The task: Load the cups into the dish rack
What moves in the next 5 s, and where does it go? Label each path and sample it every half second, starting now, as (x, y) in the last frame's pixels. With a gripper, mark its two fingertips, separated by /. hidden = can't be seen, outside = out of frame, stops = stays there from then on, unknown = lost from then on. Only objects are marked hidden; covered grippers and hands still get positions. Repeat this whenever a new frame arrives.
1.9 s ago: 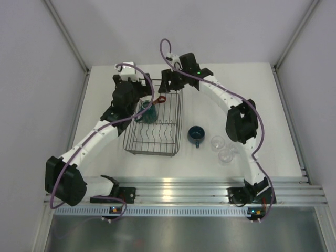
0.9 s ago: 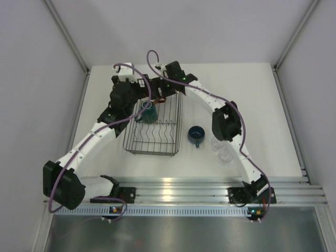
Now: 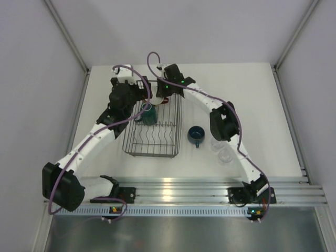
red floral mug: (156, 97) (157, 96) (159, 88) (167, 86) (175, 83) (177, 83) (178, 84) (179, 82) (181, 78) (181, 71) (180, 67)
robot's left gripper: (130, 84)/(149, 83) (129, 85)/(148, 83) (128, 85)/(147, 83) (132, 80)/(150, 80) (145, 73)/(154, 69) (158, 73)/(156, 65) (167, 78)/(164, 70) (166, 88)/(165, 81) (172, 88)/(173, 86) (172, 85)/(174, 84) (175, 78)/(176, 79)
robot's right gripper: (156, 97)/(158, 97) (159, 96)/(160, 96) (160, 86)/(161, 86) (169, 86)/(170, 87) (176, 84)/(176, 84) (174, 85)/(174, 85) (174, 85)/(174, 85) (178, 84)/(178, 85) (178, 76)/(178, 77) (179, 70)/(178, 71) (177, 67)/(176, 68)

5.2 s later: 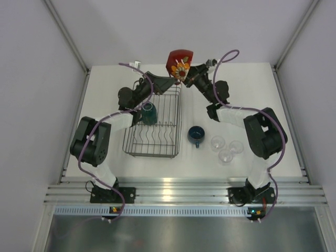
red floral mug: (180, 65) (177, 62) (172, 72) (168, 78) (165, 81) (163, 83) (165, 81) (167, 78) (166, 80) (168, 82) (171, 81)
robot's left gripper: (175, 78)/(177, 78) (176, 77)/(176, 77) (169, 85)/(170, 85) (165, 92)/(166, 92) (160, 92)/(162, 92) (158, 95)/(160, 95) (159, 92)/(161, 92) (158, 87)/(161, 87) (156, 86)/(156, 86) stops
robot's right gripper: (175, 66)/(174, 67) (173, 64)/(173, 65) (167, 74)/(167, 75) (163, 82)/(163, 83) (159, 82)/(159, 83) (158, 85)/(157, 86) (159, 83)/(159, 84) (161, 81)/(161, 82) (159, 84)/(159, 85) (159, 84)/(158, 87) (162, 86)/(161, 88)

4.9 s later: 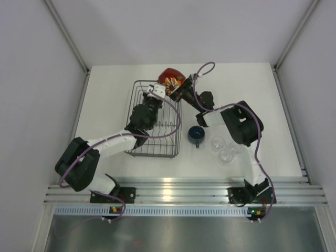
red floral mug: (171, 81) (172, 81) (171, 81) (170, 80) (168, 79) (165, 72) (162, 70) (164, 69) (167, 77) (168, 84) (165, 89)
robot's left gripper: (158, 85)/(158, 85) (158, 84)/(158, 84) (156, 85)/(156, 85) (156, 84)/(156, 84) (154, 83)/(154, 83) (151, 77)/(151, 77) (150, 75)/(150, 75) (151, 74)/(151, 74) (156, 82)/(156, 82) (159, 87)/(159, 87) (158, 91)/(158, 91)
robot's right gripper: (162, 86)/(161, 88) (164, 87)/(163, 89) (162, 87)/(162, 87) (162, 87)/(161, 89) (162, 88)/(161, 91) (164, 97)/(164, 100) (170, 95)/(170, 98) (194, 96)/(194, 99) (225, 88)/(224, 90) (230, 89)/(229, 92) (235, 90)/(234, 93)

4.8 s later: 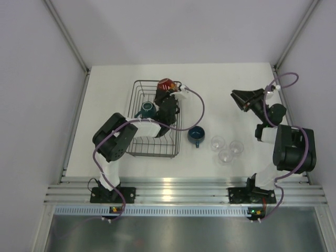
red floral mug: (166, 88) (162, 91) (163, 92) (164, 92) (165, 93) (168, 96) stops
robot's left gripper: (158, 90)/(158, 90) (155, 94)/(155, 94) (156, 95)/(156, 95) (156, 95)/(156, 95) (156, 96)/(158, 97) (153, 95)/(162, 103) (153, 94)/(163, 102) (159, 83)/(172, 91) (160, 68)/(181, 76) (157, 80)/(176, 84) (144, 101)/(161, 101)
robot's right gripper: (234, 90)/(232, 93) (235, 90)/(234, 93) (235, 91)/(234, 94) (236, 92)/(234, 95) (235, 92)/(234, 95) (235, 92)/(234, 95) (235, 92)/(234, 96) (235, 92)/(233, 96) (234, 92)/(233, 97) (232, 94)/(236, 94) (212, 104)/(223, 103)

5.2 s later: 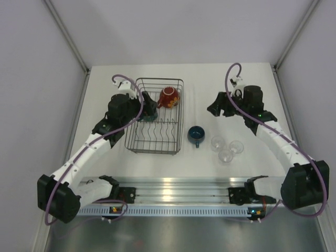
dark blue cup: (196, 135) (196, 135) (196, 135) (195, 132) (195, 130) (195, 112) (195, 92) (188, 87) (188, 85) (190, 84) (192, 83)
robot's left gripper: (140, 105)/(157, 103) (140, 108)/(156, 106) (139, 108)/(155, 107) (136, 110)/(153, 108) (132, 111)/(149, 109) (143, 108)/(157, 104) (160, 106)/(167, 99) (173, 104)/(174, 93) (174, 103)/(174, 91) (180, 97)/(178, 87) (185, 93)/(181, 86)
robot's right gripper: (208, 108)/(220, 107) (202, 122)/(214, 119) (196, 129)/(206, 125) (199, 129)/(202, 128) (201, 127)/(203, 127) (203, 105)/(204, 104) (205, 89)/(206, 89) (197, 86)/(199, 86) (198, 81)/(200, 81) stops

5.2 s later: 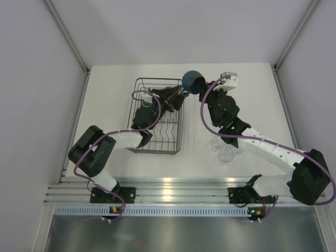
dark blue cup: (193, 83) (190, 86) (190, 84) (192, 82) (194, 79) (193, 75) (190, 72) (188, 73) (187, 77) (183, 81) (179, 83)
robot's left gripper: (187, 93)/(182, 86) (190, 98)/(184, 89) (191, 93)/(185, 84) (192, 88)/(186, 78) (195, 83)/(189, 73) (194, 79)/(188, 70) (192, 75)/(185, 66) (191, 75)/(185, 66) (189, 81)/(184, 72) (185, 85)/(180, 77) (178, 86)/(175, 78)
robot's right gripper: (201, 82)/(203, 82) (198, 85)/(200, 85) (198, 83)/(199, 83) (199, 82)/(201, 82) (201, 80)/(203, 80) (200, 78)/(201, 78) (196, 74)/(198, 74) (195, 75)/(197, 75) (194, 80)/(196, 79) (190, 83)/(192, 83) (184, 87)/(188, 86)

